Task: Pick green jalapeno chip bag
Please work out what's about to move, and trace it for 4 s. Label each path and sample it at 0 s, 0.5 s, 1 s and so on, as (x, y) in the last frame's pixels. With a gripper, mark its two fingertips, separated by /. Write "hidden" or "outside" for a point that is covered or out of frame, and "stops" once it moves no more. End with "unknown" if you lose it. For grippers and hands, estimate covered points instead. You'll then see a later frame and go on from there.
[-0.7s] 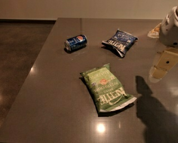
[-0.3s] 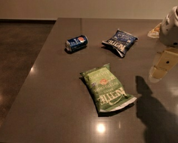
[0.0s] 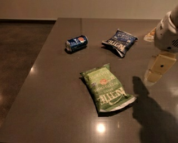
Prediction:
green jalapeno chip bag: (105, 89) (105, 89) (105, 89) (106, 88) (106, 87) (106, 86) (109, 80) (114, 70) (121, 55)
robot gripper: (148, 84)/(145, 39) (136, 94)/(136, 50) (124, 100)/(126, 60) (115, 103)/(119, 67) (113, 101)/(116, 72) (110, 99)/(112, 77) (111, 92)/(113, 79) (116, 81)/(117, 76) (123, 67)/(124, 62)

